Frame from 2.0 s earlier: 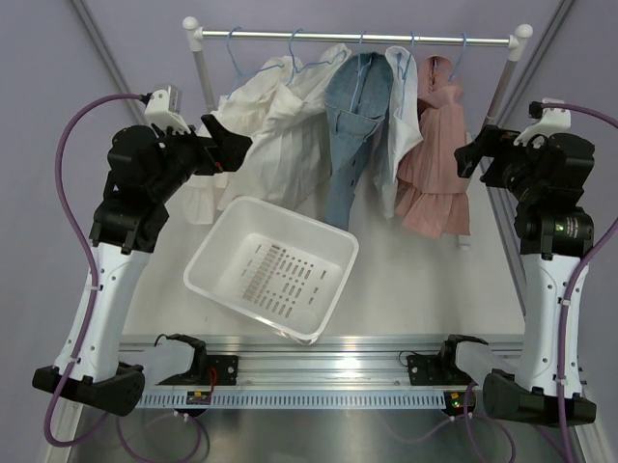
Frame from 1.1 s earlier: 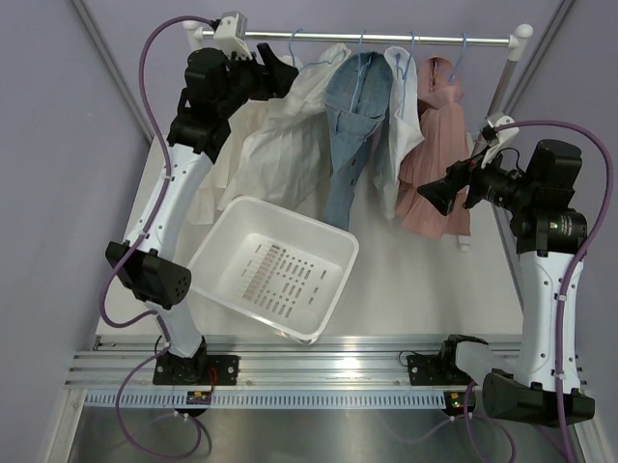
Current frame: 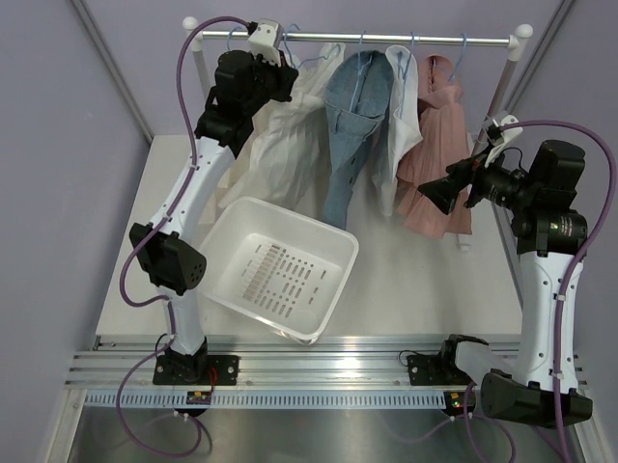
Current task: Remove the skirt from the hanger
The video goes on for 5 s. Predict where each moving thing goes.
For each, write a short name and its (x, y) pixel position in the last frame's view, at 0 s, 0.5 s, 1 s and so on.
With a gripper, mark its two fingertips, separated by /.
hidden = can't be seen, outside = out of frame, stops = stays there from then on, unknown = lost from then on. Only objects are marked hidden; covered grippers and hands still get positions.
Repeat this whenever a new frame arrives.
white pleated skirt: (280, 140) (283, 133) (272, 138) (257, 161) (242, 179) (302, 190) (346, 215) (360, 216) (375, 219) stops
blue wire hanger: (297, 80) (293, 71) (278, 77) (263, 108) (246, 126) (308, 130) (373, 161) (383, 173) (381, 191) (380, 191) (387, 186)
blue denim skirt: (353, 125) (353, 125) (354, 125) (354, 125) (352, 125) (357, 139) (361, 137) stops
robot's left gripper: (295, 71)/(295, 71) (292, 63)/(292, 63) (278, 72)/(278, 72) (258, 109)/(259, 110) (231, 126)/(231, 126) (290, 123)/(291, 123) (364, 150)/(364, 150) (366, 161)/(366, 162) (352, 192)/(352, 193) (350, 198)/(350, 198) (359, 199)/(359, 199)
robot's right gripper: (421, 186)/(446, 168) (421, 186)/(446, 169) (419, 188)/(443, 169) (414, 190)/(434, 169) (398, 167)/(411, 149) (429, 113)/(445, 98) (447, 140)/(471, 150) (465, 162)/(465, 162) (481, 159)/(481, 159) (466, 154)/(466, 154) (466, 147)/(466, 147)

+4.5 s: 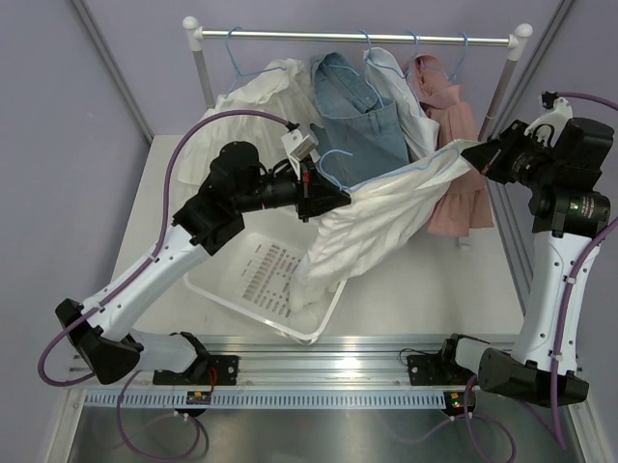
white pleated skirt: (372, 218) (375, 218) (372, 230) (377, 235) (365, 246) (364, 264) (363, 277) stops
blue wire hanger: (380, 191) (388, 185) (402, 171) (396, 149) (379, 137) (374, 128) (367, 144) (357, 194) (352, 217) (350, 223) (347, 220)
robot's left gripper: (351, 198)/(351, 199) (360, 198)/(360, 198) (370, 177)/(370, 178) (367, 154)/(367, 154) (348, 150)/(349, 150) (372, 131)/(373, 132) (342, 129)/(343, 129) (342, 186)/(342, 186) (341, 203)/(342, 203) (343, 211)/(343, 211) (344, 208)/(345, 209)
robot's right gripper: (466, 152)/(466, 152) (465, 149)/(465, 149) (449, 181)/(449, 181) (475, 187)/(475, 187) (449, 226)/(450, 226) (435, 246)/(444, 240) (439, 206)/(452, 180) (400, 217)/(404, 180) (371, 220)/(367, 186) (373, 207)/(372, 174) (364, 194)/(364, 194)

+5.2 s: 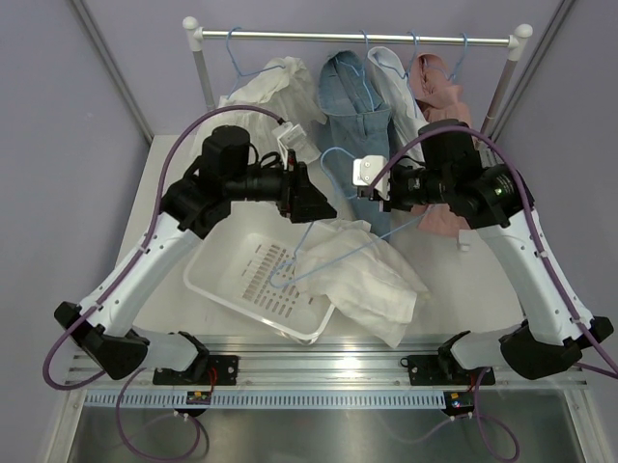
blue wire hanger: (345, 217) (350, 211) (345, 206) (340, 206) (298, 212) (254, 168) (259, 124) (273, 101) (281, 94) stops
robot's left gripper: (327, 200)/(337, 212) (311, 190)/(321, 206) (323, 204)/(328, 212) (323, 208)/(323, 209) (283, 216)/(284, 216) (243, 168)/(244, 168) (253, 122)/(253, 122) (264, 89)/(265, 89) (278, 96)/(284, 97) (243, 116)/(278, 121) (267, 218)/(292, 222)
robot's right gripper: (365, 193)/(365, 193) (371, 196)/(371, 196) (362, 193)/(362, 193) (362, 192)/(363, 186) (389, 171)/(401, 144) (408, 168)/(423, 143) (411, 177)/(427, 154) (409, 187)/(425, 165) (410, 189)/(426, 168) (405, 211)/(415, 188) (400, 234)/(408, 214)

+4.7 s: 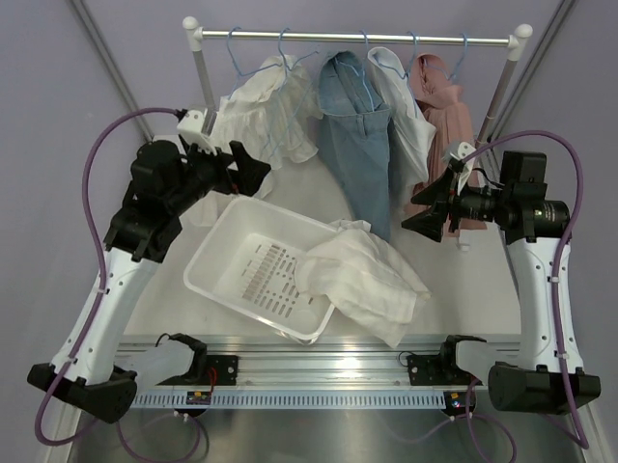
white pleated skirt: (362, 280) (362, 280) (362, 280) (362, 278) (346, 251) (307, 192) (264, 210) (227, 244) (277, 270) (278, 276) (278, 276)
robot's left gripper: (237, 158)/(271, 165) (297, 236)/(320, 246) (318, 239)/(339, 251) (338, 245)/(338, 245) (332, 181)/(332, 181) (239, 115)/(239, 115) (198, 122)/(198, 122) (271, 170)/(271, 170) (303, 226)/(303, 226) (274, 231)/(300, 245) (261, 194)/(292, 209)
robot's right gripper: (402, 223)/(411, 200) (399, 244)/(406, 225) (398, 250)/(405, 231) (398, 251)/(405, 231) (400, 241)/(407, 220) (400, 236)/(407, 216) (400, 236)/(407, 216) (399, 236)/(406, 215) (399, 236)/(406, 216) (401, 185)/(413, 167) (367, 100)/(395, 93)

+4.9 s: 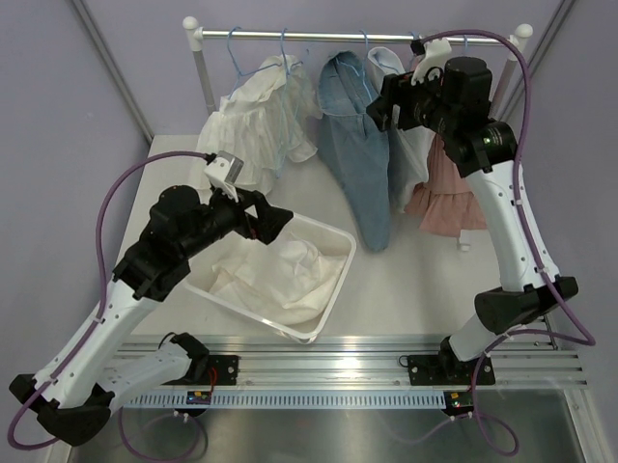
blue denim skirt: (357, 141) (357, 141) (361, 140) (365, 134) (369, 142) (382, 177) (407, 231) (410, 239) (410, 243) (401, 245) (383, 247)
blue wire hanger: (363, 85) (363, 85) (363, 84) (365, 74) (368, 81) (374, 125) (394, 192) (396, 199) (397, 203) (395, 204) (388, 202)
robot's left gripper: (262, 197)/(292, 212) (258, 194)/(289, 207) (258, 193)/(289, 206) (257, 193)/(288, 206) (258, 193)/(288, 205) (262, 191)/(292, 201) (306, 167)/(336, 170) (327, 181)/(354, 183) (337, 172)/(340, 173) (321, 161)/(321, 161) (303, 167)/(304, 167)
robot's right gripper: (368, 109)/(396, 101) (358, 92)/(380, 89) (366, 85)/(366, 85) (370, 72)/(370, 72) (374, 75)/(374, 75) (386, 117)/(386, 117) (410, 188)/(410, 188) (411, 196)/(411, 196) (412, 196)/(412, 196) (414, 210)/(414, 210) (415, 219)/(415, 219)

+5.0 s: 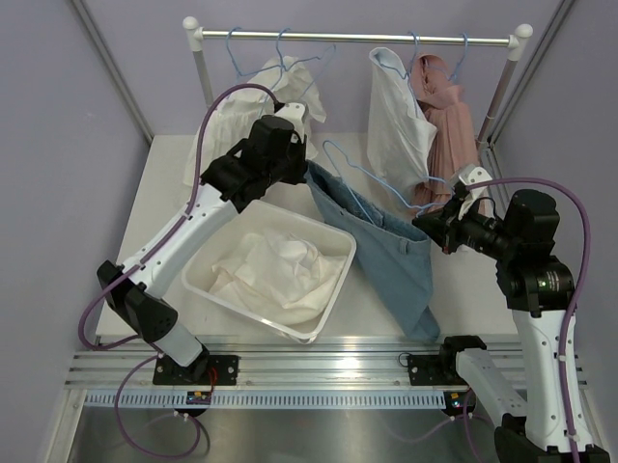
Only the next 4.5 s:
blue denim skirt: (382, 247) (384, 264) (381, 270) stops
blue wire hanger: (388, 202) (391, 191) (391, 180) (394, 199) (389, 213) (388, 222) (380, 212) (382, 189) (382, 153) (382, 118)
robot's left gripper: (303, 167)/(304, 167) (340, 179)/(351, 184) (317, 164)/(341, 189) (341, 153)/(358, 192) (370, 186)/(372, 192) (364, 200)/(365, 200) (352, 194)/(352, 194) (338, 153)/(363, 191) (290, 138)/(328, 165) (261, 194)/(298, 209)
robot's right gripper: (415, 219)/(415, 219) (412, 199)/(412, 199) (408, 182)/(408, 182) (409, 193)/(409, 193) (404, 207)/(404, 207) (397, 215)/(401, 202) (391, 219)/(391, 214) (397, 219)/(397, 219) (404, 178)/(404, 178) (380, 118)/(380, 118)

